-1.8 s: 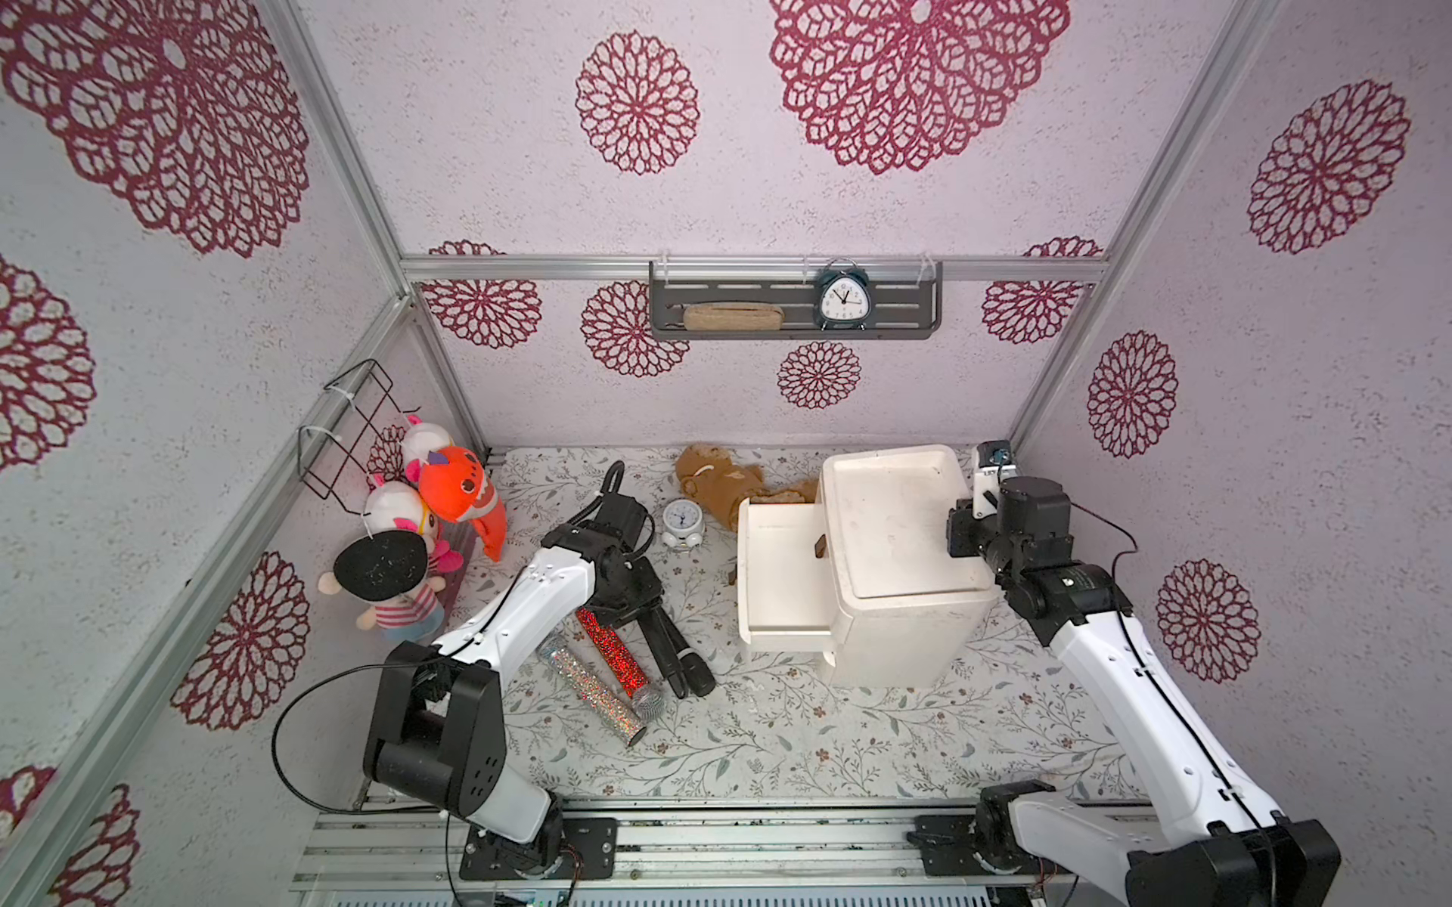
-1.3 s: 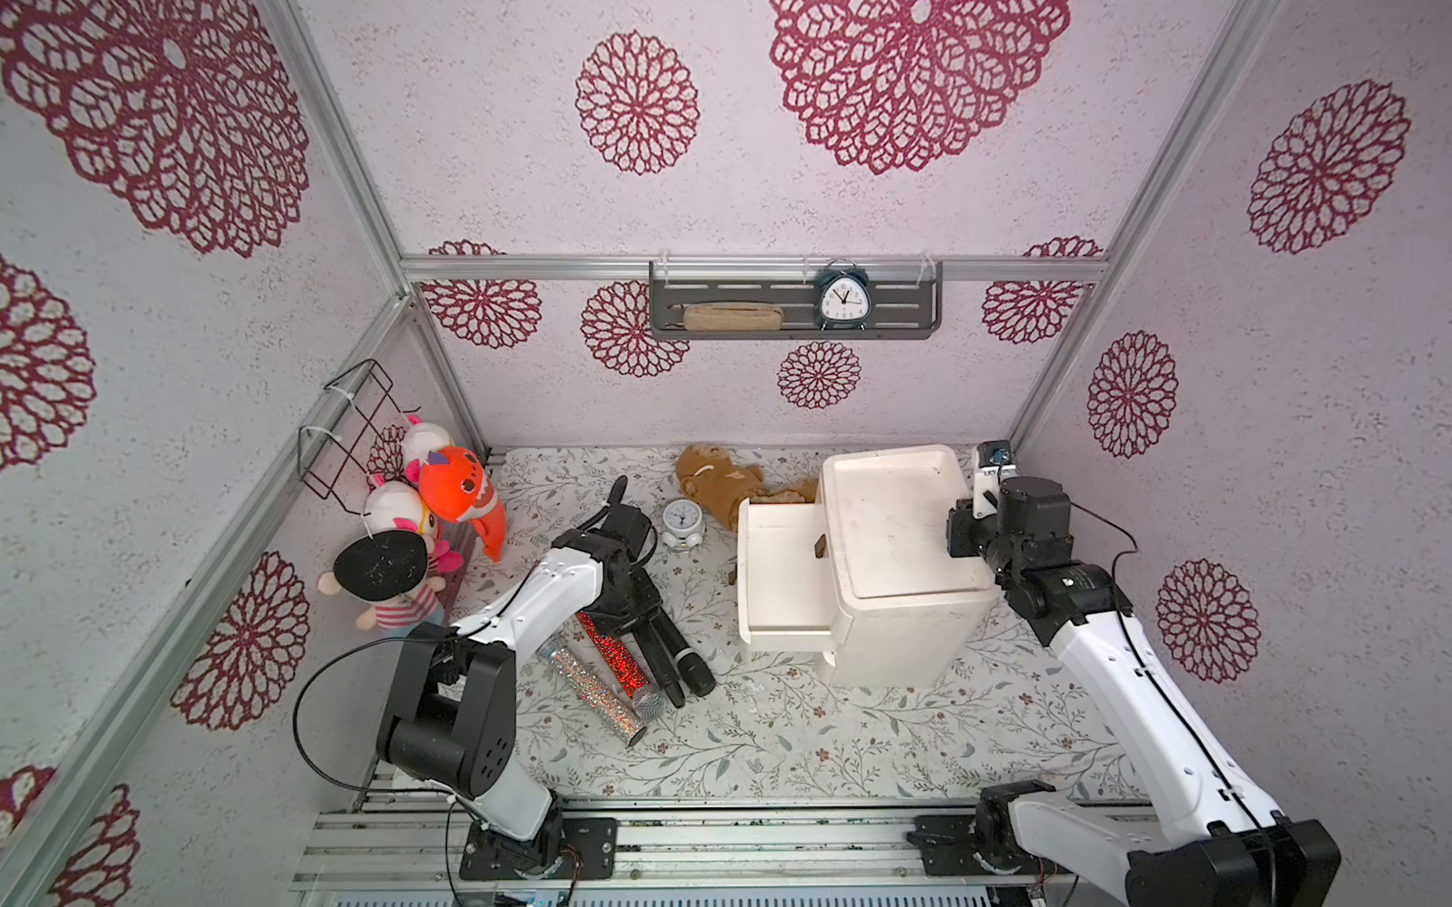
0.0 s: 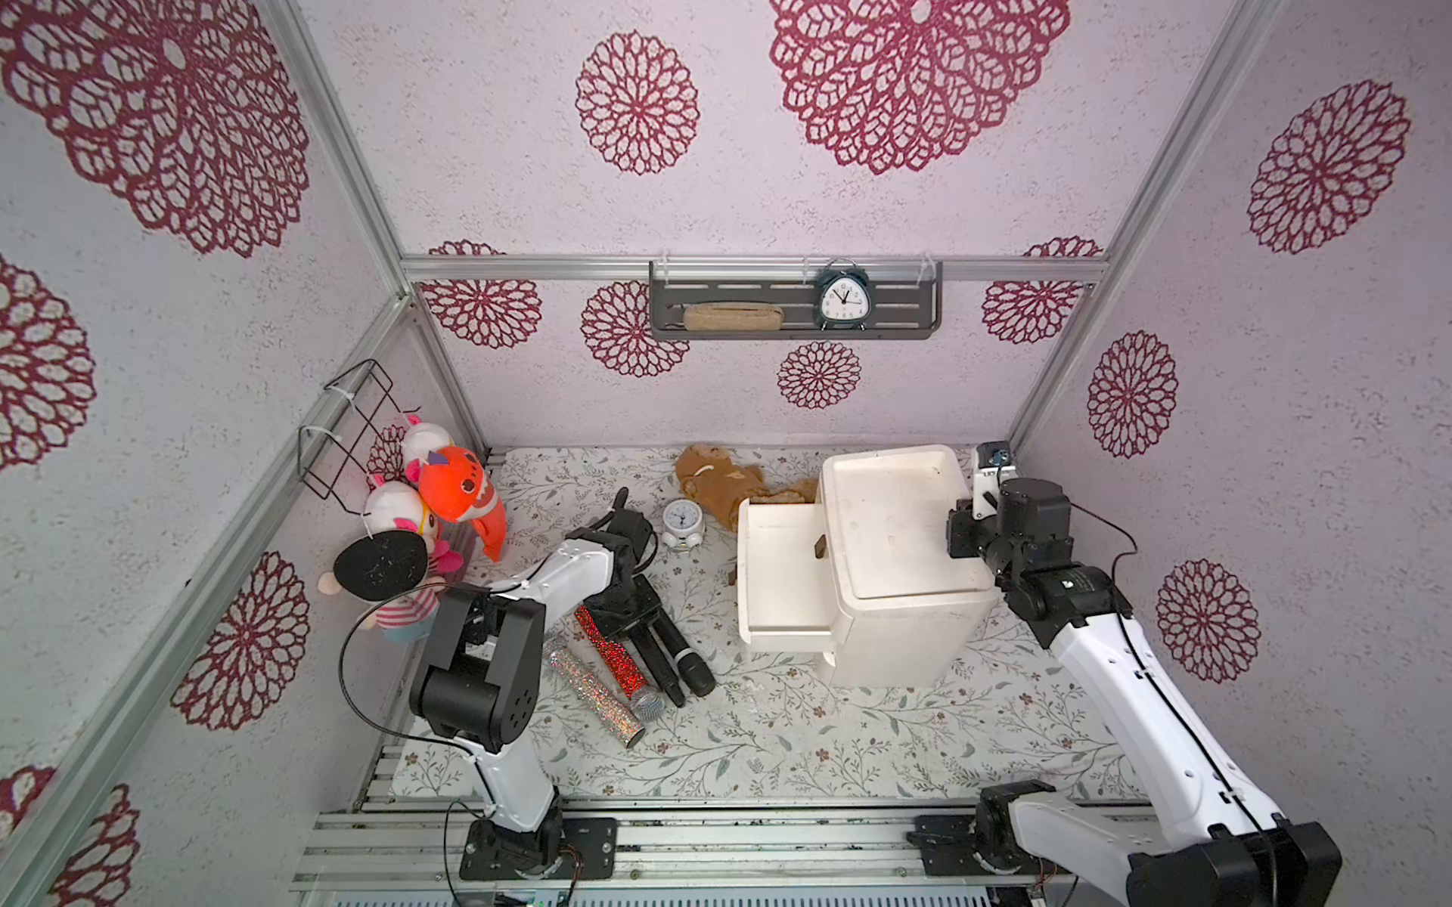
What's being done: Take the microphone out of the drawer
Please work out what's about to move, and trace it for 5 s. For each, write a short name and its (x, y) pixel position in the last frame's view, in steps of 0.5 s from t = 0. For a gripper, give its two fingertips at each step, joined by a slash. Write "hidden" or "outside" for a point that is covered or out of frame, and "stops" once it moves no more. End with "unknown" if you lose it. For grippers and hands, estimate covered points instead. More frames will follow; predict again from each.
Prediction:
white drawer with brown handle: (799, 576) (799, 576) (799, 576) (799, 576) (799, 576) (799, 576) (799, 577) (809, 578) (861, 575) (880, 574) (885, 572)
robot's left gripper: (628, 637)/(645, 625) (628, 636)/(646, 624) (627, 636)/(645, 624) (623, 635)/(647, 618) (628, 607)/(652, 590) (647, 595)/(680, 573) (662, 604)/(709, 580) (695, 602)/(743, 585) (744, 592)/(793, 580) (766, 590)/(815, 578) (744, 596)/(790, 580)

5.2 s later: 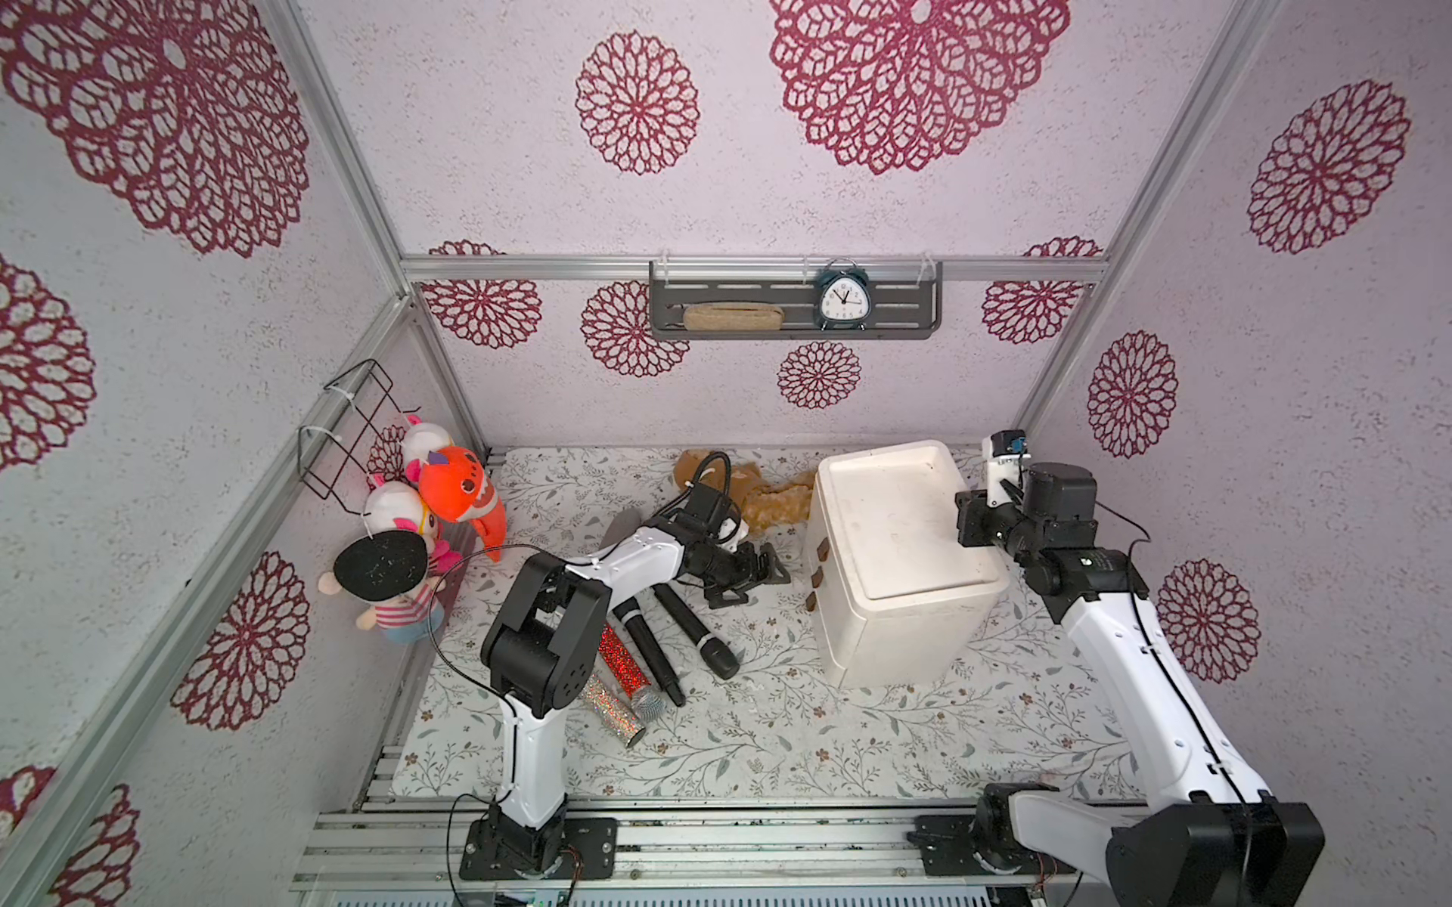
white drawer cabinet: (905, 565) (921, 557) (928, 553) (927, 554) (922, 558) (919, 560) (919, 560) (919, 560) (919, 560) (922, 556) (937, 549)
white drawer with brown handle: (887, 571) (903, 564) (910, 562) (909, 563) (907, 565) (905, 567) (905, 567) (905, 567) (905, 567) (908, 563) (918, 558)
robot's left gripper: (750, 599)/(790, 580) (775, 600)/(806, 580) (803, 580)/(825, 562) (825, 573)/(840, 556) (828, 573)/(839, 556) (820, 595)/(831, 575) (820, 596)/(830, 575) (813, 589)/(825, 569) (797, 592)/(814, 573) (792, 598)/(809, 579) (806, 575)/(821, 556)
robot's right gripper: (961, 495)/(970, 495) (1001, 495)/(1009, 497) (1014, 496)/(1021, 498) (1015, 496)/(1021, 498) (1014, 494)/(1014, 494) (1002, 553)/(1002, 553) (1011, 510)/(1044, 525) (979, 494)/(1025, 510) (965, 516)/(993, 520) (983, 517)/(992, 518) (1010, 519)/(1019, 521)

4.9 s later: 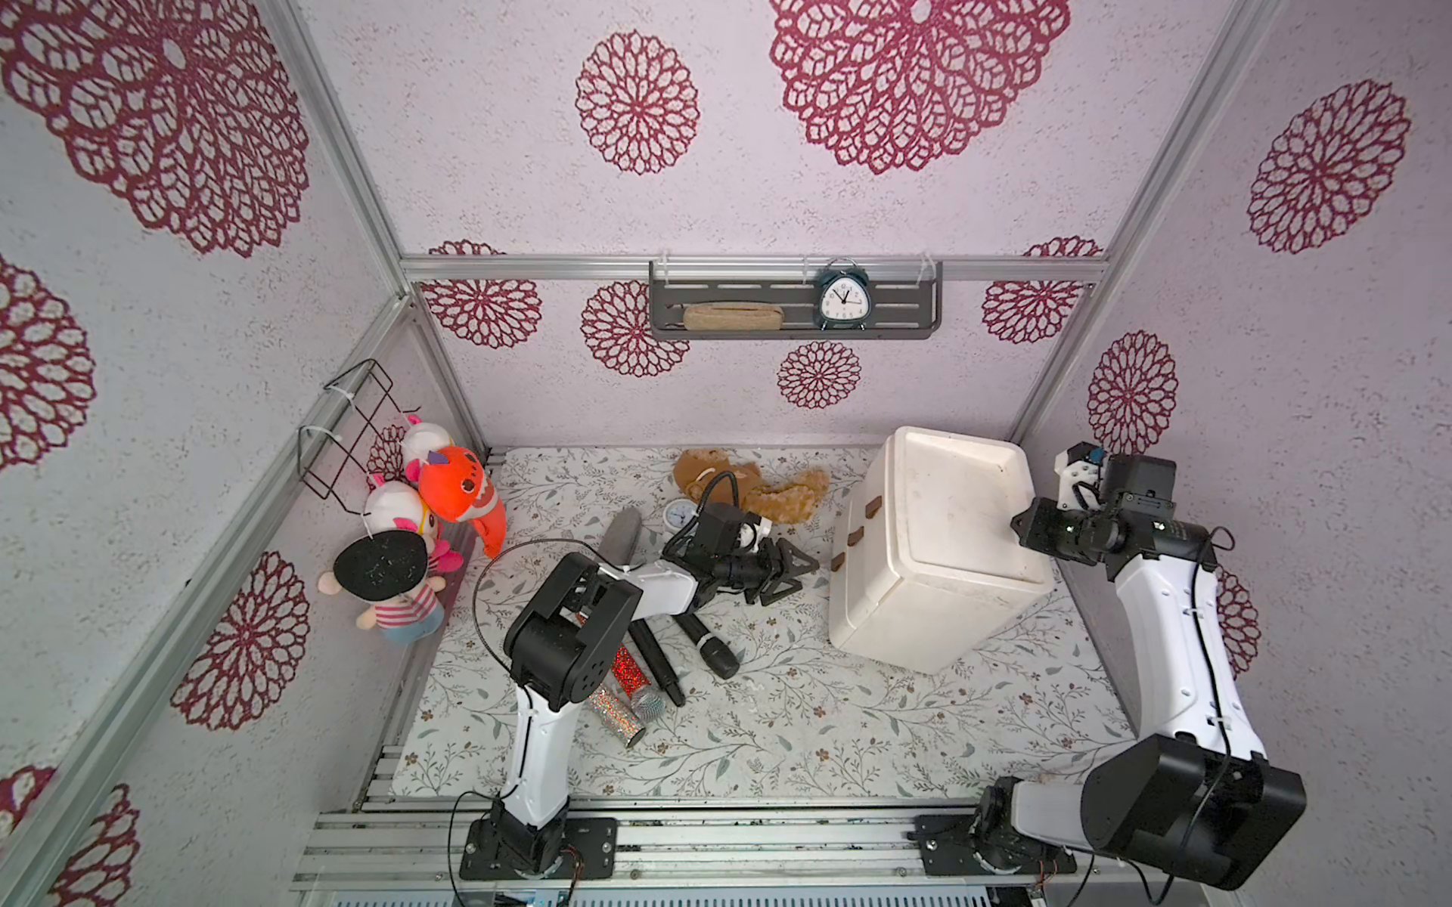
white drawer cabinet: (937, 549) (935, 551) (935, 551) (935, 551) (931, 553) (917, 560) stops
white drawer with brown handle: (901, 587) (898, 587) (898, 587) (898, 587) (894, 588) (876, 594) (842, 598) (805, 601) (803, 603) (814, 590) (814, 590)
robot's left gripper: (800, 584)/(817, 565) (814, 577)/(826, 557) (832, 569)/(839, 551) (836, 564)/(839, 556) (834, 561)/(834, 560) (809, 579)/(809, 578) (759, 587)/(760, 586) (731, 596)/(732, 595) (723, 599)/(727, 596) (698, 588)/(733, 566) (734, 573)/(783, 549)
robot's right gripper: (1011, 519)/(1020, 522) (1010, 518)/(1018, 520) (1008, 515)/(1017, 517) (1009, 514)/(1017, 517) (1008, 514)/(1017, 516) (976, 510)/(985, 510) stops

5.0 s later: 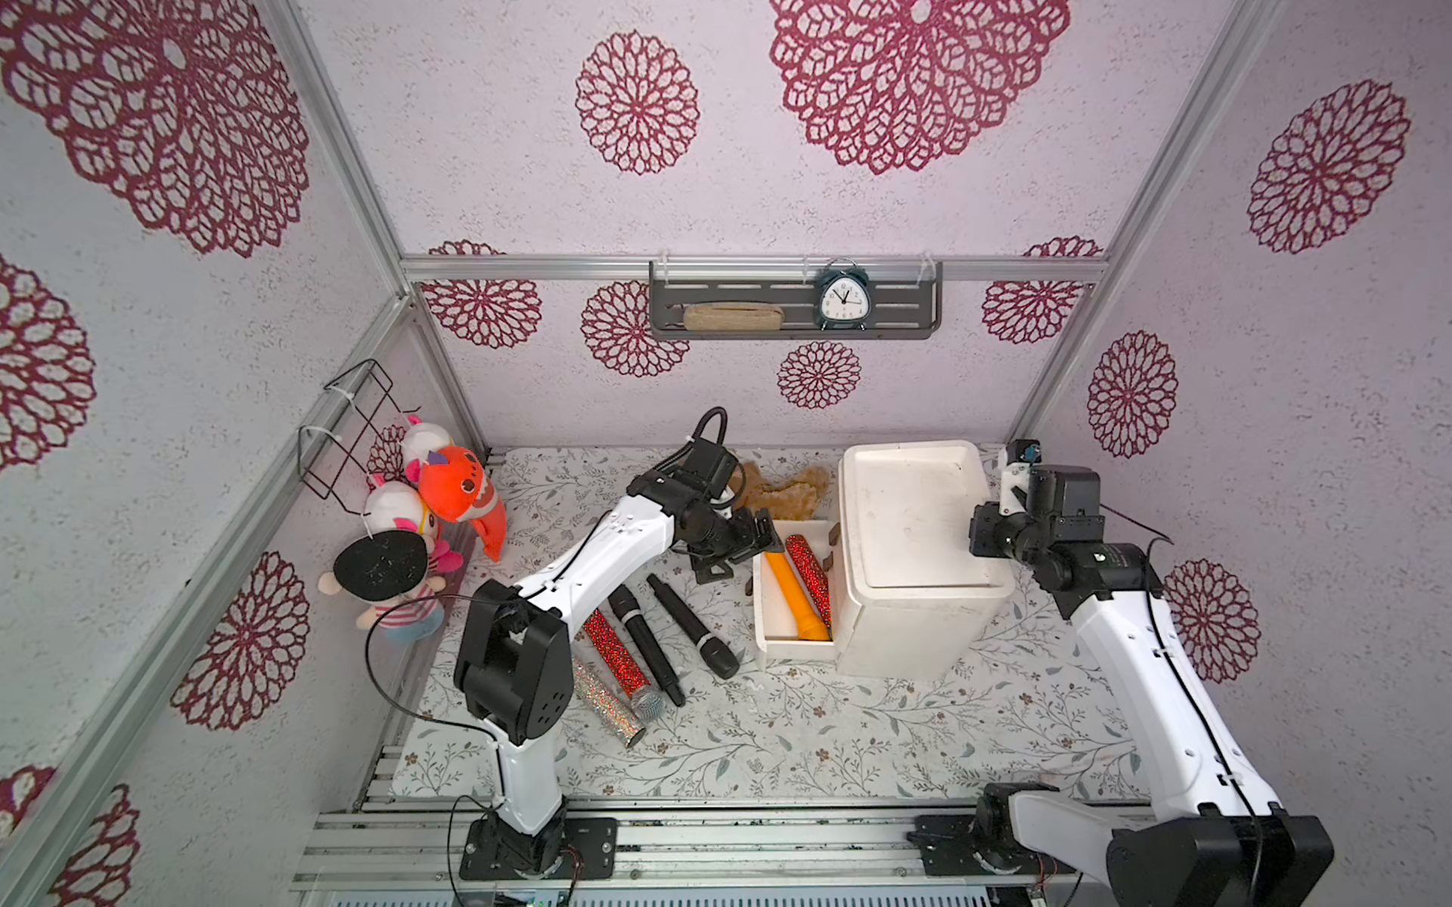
orange microphone: (794, 592) (794, 592) (794, 592) (795, 592) (796, 594) (794, 591) (784, 574) (773, 557) (745, 588) (712, 631) (691, 657)
robot's left gripper: (734, 573)/(783, 549) (747, 567)/(790, 530) (782, 583)/(805, 563) (782, 596)/(805, 579) (787, 601)/(809, 587) (790, 598)/(805, 590) (789, 578)/(806, 569) (766, 547)/(782, 537) (729, 558)/(747, 549) (696, 625)/(714, 616) (680, 652)/(697, 643)

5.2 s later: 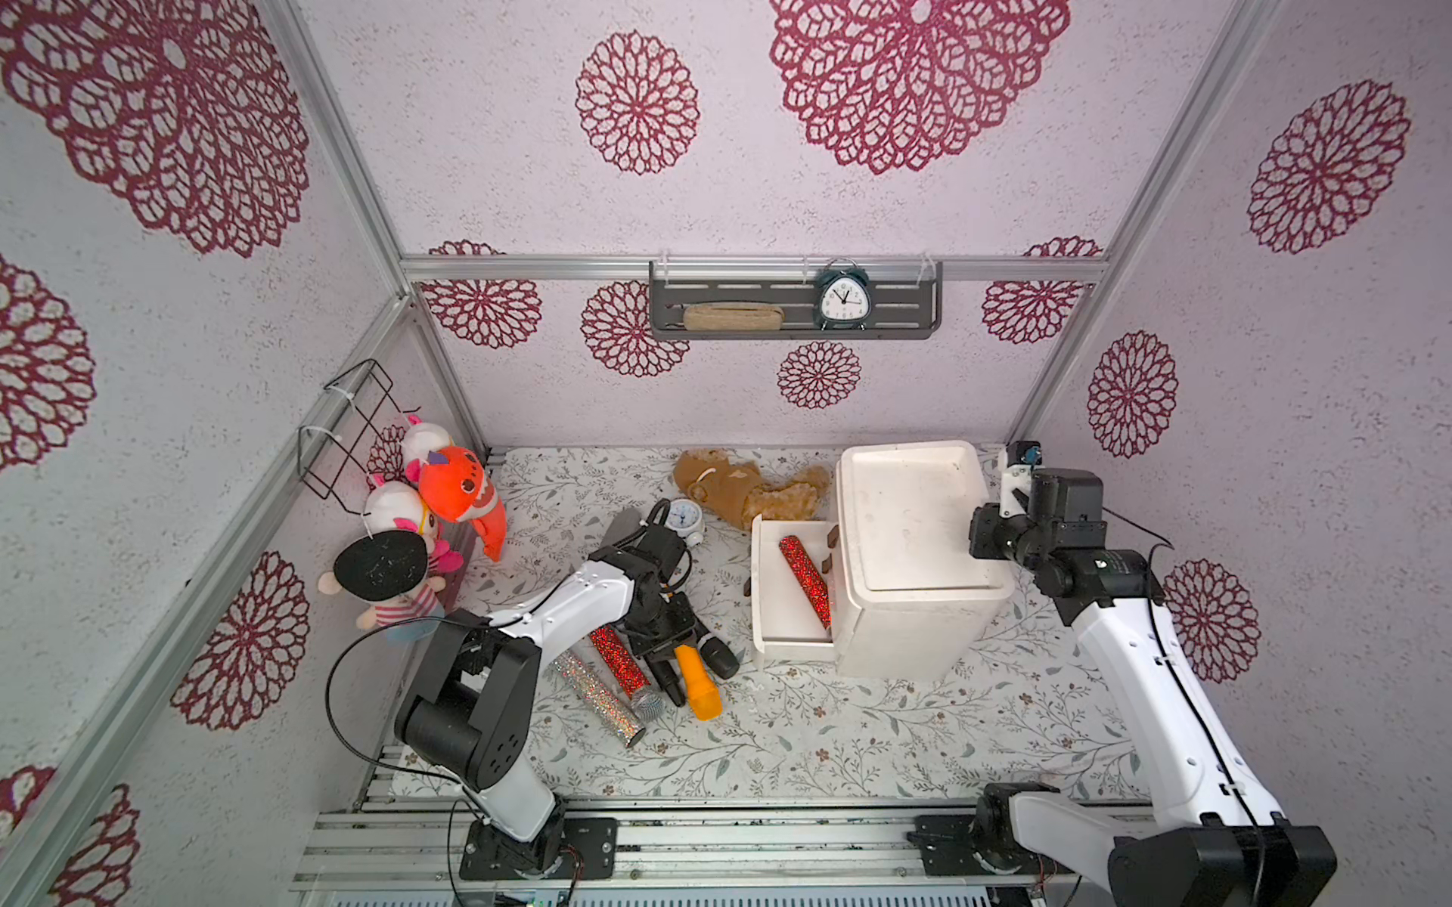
red glitter microphone: (814, 587) (814, 587) (814, 587) (814, 587) (814, 588) (815, 593) (817, 599) (817, 599) (813, 600) (794, 606) (768, 599)
robot's left gripper: (676, 655)/(693, 645) (665, 636)/(699, 616) (711, 572)/(746, 550) (760, 568)/(790, 546) (779, 572)/(806, 551) (793, 573)/(818, 554) (795, 575)/(816, 561) (796, 575)/(815, 564) (793, 575)/(811, 566) (768, 572)/(787, 562) (732, 562)/(750, 550)

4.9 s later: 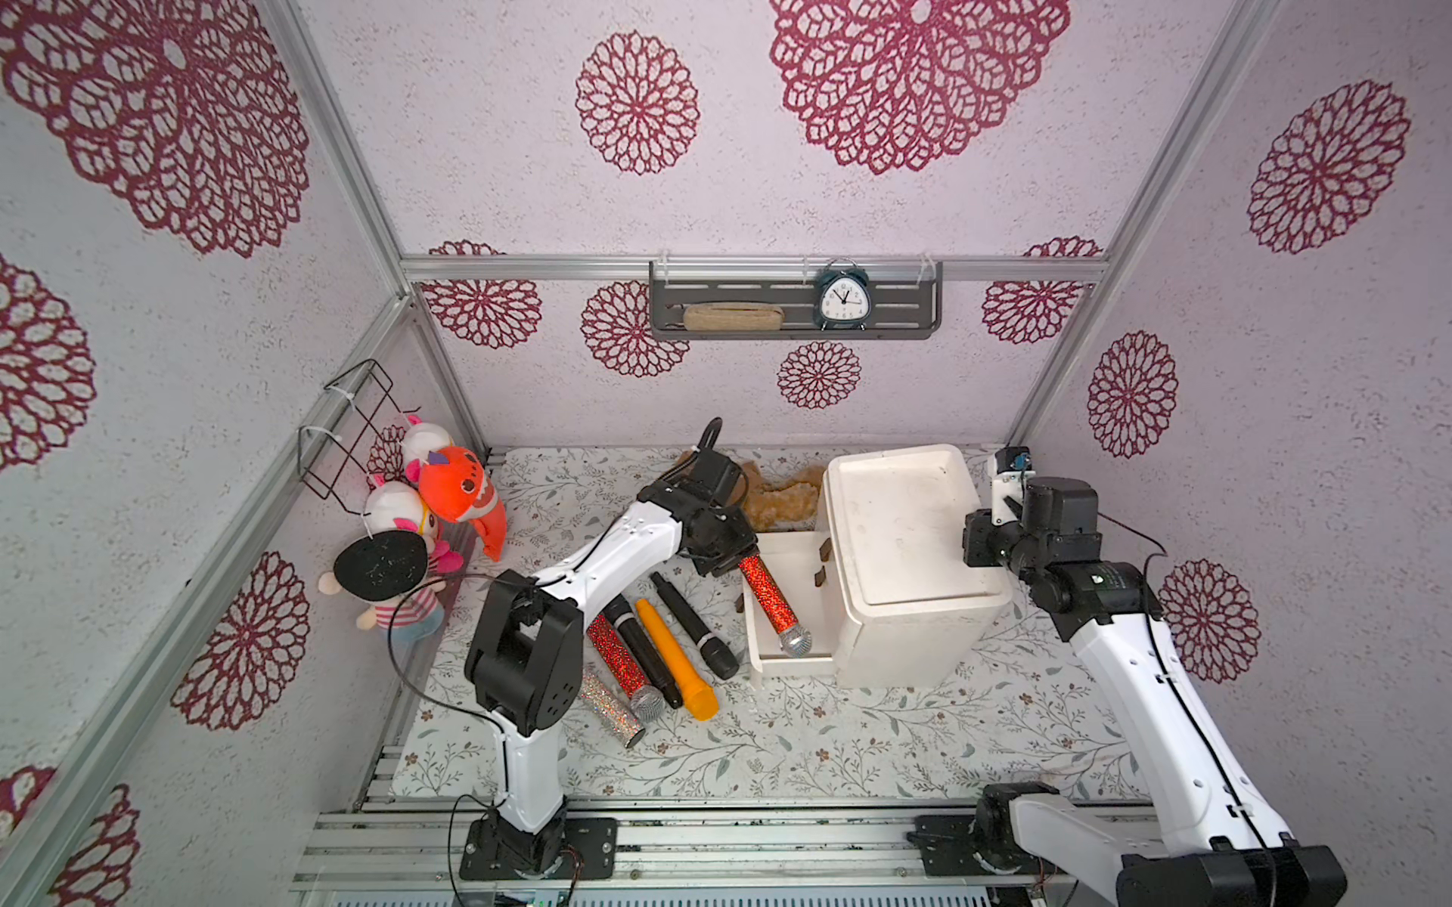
red glitter microphone: (774, 601) (740, 599) (718, 609) (706, 619) stops
white drawer with brown handle: (808, 601) (810, 599) (812, 599) (812, 599) (812, 599) (812, 599) (812, 599) (812, 599) (812, 599) (826, 599) (862, 599)
robot's left gripper: (739, 563)/(757, 551) (706, 562)/(723, 549) (672, 562)/(689, 550) (676, 587)/(692, 574) (682, 591)/(698, 578) (676, 605)/(699, 587) (671, 592)/(703, 568) (680, 574)/(728, 553) (684, 579)/(737, 573) (707, 581)/(760, 580) (757, 583)/(809, 577)

